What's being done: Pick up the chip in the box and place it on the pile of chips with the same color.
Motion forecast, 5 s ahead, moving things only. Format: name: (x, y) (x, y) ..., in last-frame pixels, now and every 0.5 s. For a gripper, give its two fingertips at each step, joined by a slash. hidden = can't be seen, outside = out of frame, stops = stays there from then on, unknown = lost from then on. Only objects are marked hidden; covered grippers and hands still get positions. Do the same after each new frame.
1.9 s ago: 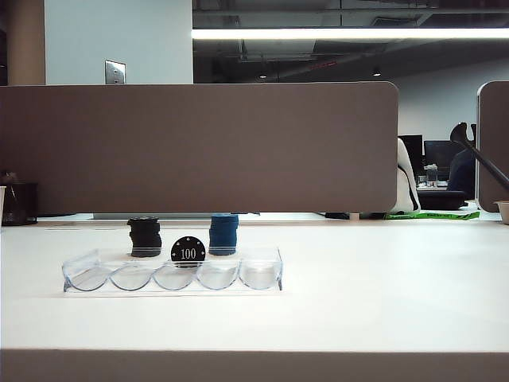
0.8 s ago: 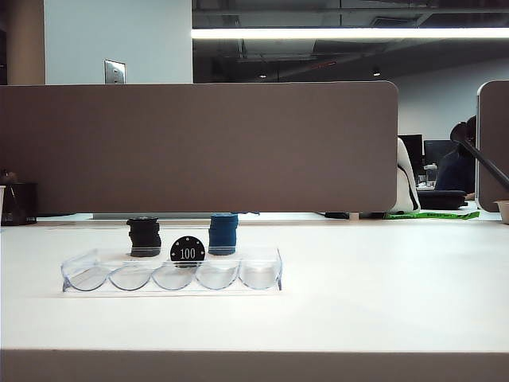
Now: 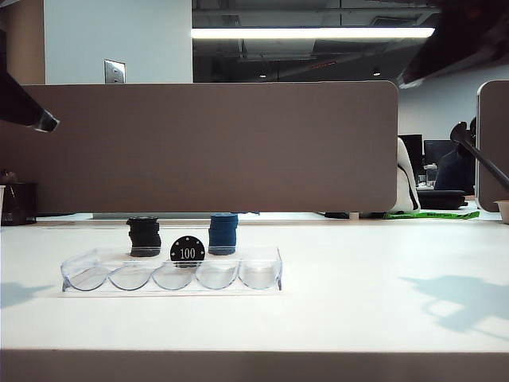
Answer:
robot's left gripper: (45, 122)/(45, 122) (75, 71)/(75, 72) (113, 135)/(115, 136) (158, 155)/(161, 159) (168, 192)/(168, 199) (175, 207)/(174, 218) (187, 199)/(188, 210) (184, 220)/(184, 230) (185, 236)/(185, 247) stops
robot's right gripper: (400, 75)/(400, 75) (341, 106)/(341, 106) (336, 94)/(336, 94) (326, 98)/(326, 98) stops

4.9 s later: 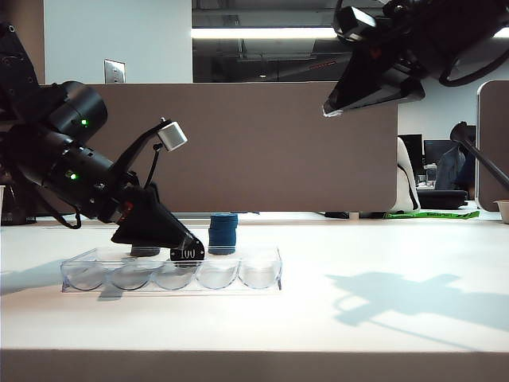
black 100 poker chip: (188, 253) (188, 253) (188, 253) (187, 253) (187, 254) (187, 252) (189, 231) (184, 190) (138, 149) (112, 174) (117, 193)
robot's left gripper: (187, 238)/(188, 244) (187, 238)/(188, 243) (187, 238)/(188, 241) (189, 236)/(190, 238) (188, 238)/(189, 239) (188, 239)/(189, 239) (189, 237)/(189, 237) (186, 181)/(186, 181) (146, 126)/(146, 125) (98, 161)/(99, 160) (110, 189)/(110, 188)

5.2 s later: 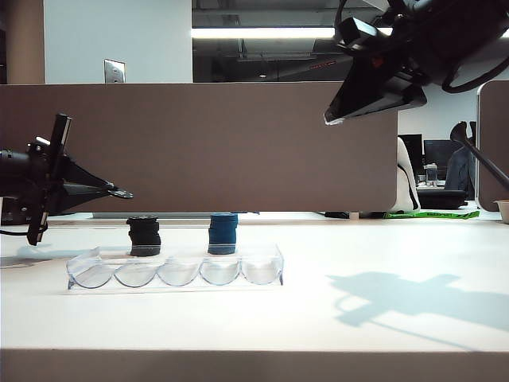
black 100 poker chip: (121, 193) (141, 196) (144, 207) (146, 211) (146, 212) (146, 213) stops
robot's left gripper: (112, 190)/(112, 188) (131, 191)/(132, 190) (133, 204)/(134, 203) (136, 206)/(136, 204) (136, 208)/(137, 207) (135, 212)/(137, 207) (116, 210)/(119, 202) (115, 147)/(115, 146) (67, 91)/(68, 91) (23, 68)/(24, 68) outside
robot's right gripper: (328, 110)/(328, 110) (328, 110)/(328, 110) (328, 110)/(328, 110) (328, 110)/(328, 110) (328, 110)/(328, 110) (328, 110)/(328, 110) (328, 110)/(328, 110) (357, 101)/(357, 101) (441, 49)/(441, 49) outside outside

